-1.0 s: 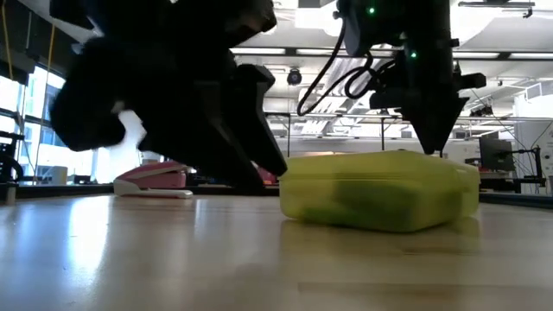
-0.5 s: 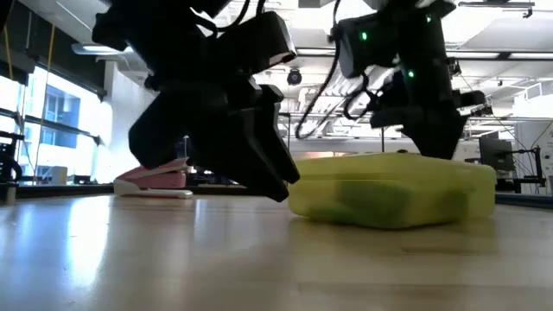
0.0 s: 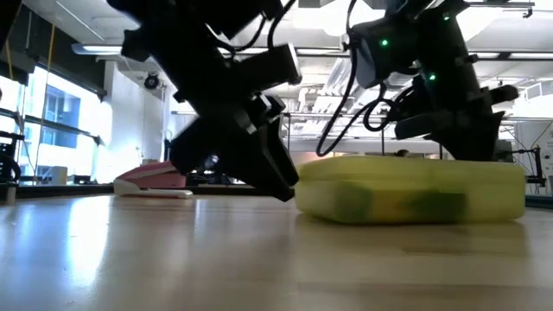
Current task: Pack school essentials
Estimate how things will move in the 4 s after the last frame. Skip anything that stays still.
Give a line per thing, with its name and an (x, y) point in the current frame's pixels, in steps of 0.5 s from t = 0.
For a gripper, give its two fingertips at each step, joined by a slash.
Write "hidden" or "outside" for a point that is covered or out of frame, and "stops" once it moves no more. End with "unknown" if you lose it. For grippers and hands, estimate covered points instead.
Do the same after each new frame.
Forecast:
robot's left gripper: (299, 168)/(293, 181) (296, 172)/(291, 185) (287, 132)/(282, 138) (246, 40)/(243, 29) (180, 43)/(178, 36) (152, 47)/(152, 47) (140, 64)/(140, 64) stops
robot's right gripper: (474, 178)/(481, 173) (481, 173)/(488, 168) (438, 128)/(445, 127) (392, 41)/(395, 46) (404, 21)/(401, 28) (411, 31)/(411, 31) (407, 47)/(407, 47) (399, 43)/(399, 43) (415, 54)/(415, 54)

